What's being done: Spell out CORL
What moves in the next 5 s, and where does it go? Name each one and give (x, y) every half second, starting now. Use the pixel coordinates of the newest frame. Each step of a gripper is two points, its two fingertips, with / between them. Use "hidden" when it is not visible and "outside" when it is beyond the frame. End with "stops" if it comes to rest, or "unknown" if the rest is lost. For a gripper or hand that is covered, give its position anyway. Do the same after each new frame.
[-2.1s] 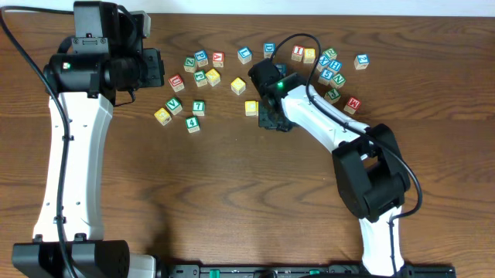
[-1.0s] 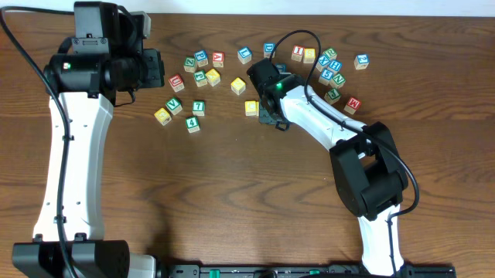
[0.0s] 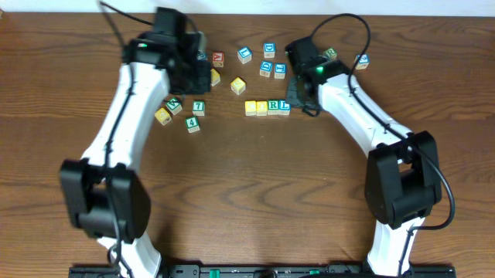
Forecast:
robot's left gripper: (206, 85)/(207, 85) (223, 94)/(224, 94) (223, 93)/(224, 93) (223, 97)/(224, 97) (224, 100)/(225, 100) (230, 99)/(231, 99) (238, 104)/(239, 104) (245, 107)/(247, 107) (241, 107)/(242, 107) (219, 93)/(220, 93) (162, 72)/(164, 71)
robot's right gripper: (300, 99)/(308, 100) (296, 108)/(304, 110) (294, 106)/(302, 108) (288, 105)/(297, 108) (288, 107)/(302, 110) (290, 108)/(305, 111) (291, 109)/(305, 113) (296, 109)/(309, 113) (295, 111)/(311, 114) (302, 91)/(311, 91) (274, 87)/(278, 87)

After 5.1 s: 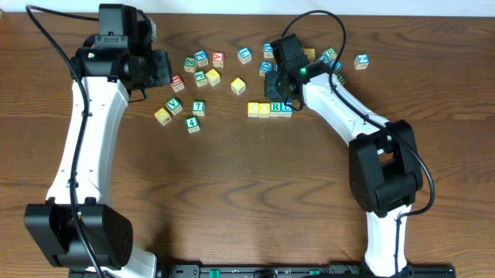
robot's right gripper: (274, 88)/(278, 88) (273, 92)/(277, 92) (275, 94)/(280, 94) (276, 96)/(281, 96) (277, 97)/(281, 97) (276, 98)/(280, 98) (276, 99)/(280, 99) (276, 99)/(280, 99) (274, 99)/(280, 98) (291, 94)/(298, 95) (295, 106)/(302, 107)

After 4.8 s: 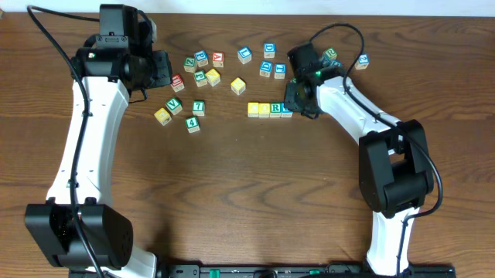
robot's left gripper: (160, 73)/(162, 73) (160, 73)/(162, 73) (160, 73)/(162, 73) (203, 71)/(204, 71) (248, 81)/(250, 81) (247, 88)/(248, 88) (248, 93)/(249, 93) (247, 96)/(248, 96) stops
robot's right gripper: (295, 104)/(302, 105) (293, 105)/(300, 106) (293, 102)/(302, 104) (295, 95)/(305, 97) (301, 96)/(313, 99) stops

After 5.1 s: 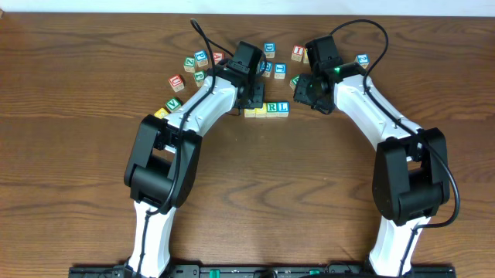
robot's left gripper: (250, 99)/(252, 99) (250, 100)/(252, 100) (250, 98)/(251, 98) (225, 108)/(226, 108) (242, 117)/(244, 117) (246, 117)/(247, 117) (248, 118)/(249, 119) (250, 117)/(251, 117) (250, 117)/(252, 117) (251, 116)/(252, 116) (248, 112)/(249, 112)

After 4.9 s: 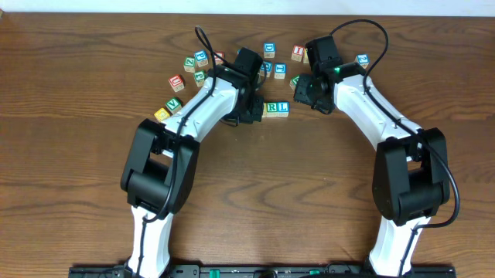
robot's left gripper: (249, 117)/(250, 117) (232, 91)/(233, 91) (222, 89)/(223, 89) (220, 89)/(222, 89) (220, 89)/(222, 89) (211, 86)/(212, 86) (143, 83)/(166, 78) (114, 110)/(158, 99) stops
robot's right gripper: (299, 94)/(314, 98) (303, 95)/(311, 97) (301, 95)/(307, 97) (296, 100)/(302, 101) (290, 101)/(297, 102) (302, 95)/(309, 96) (324, 82)/(344, 84) (343, 107)/(391, 110) (349, 109)/(398, 111) (353, 84)/(403, 87) (370, 127)/(416, 132)

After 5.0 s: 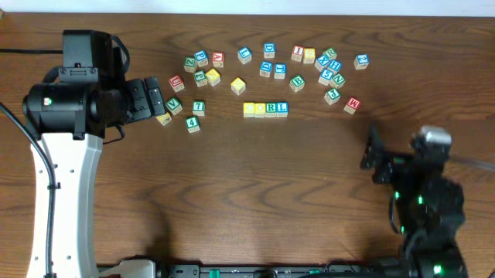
robot's left gripper: (113, 110)/(158, 99) (113, 110)/(158, 99) (113, 110)/(158, 99) (113, 110)/(158, 99) (111, 110)/(156, 99) (100, 115)/(147, 103) (102, 104)/(148, 95) (118, 136)/(162, 134) (129, 156)/(171, 158) stops
robot's right gripper: (370, 127)/(416, 132) (362, 155)/(402, 160) stops

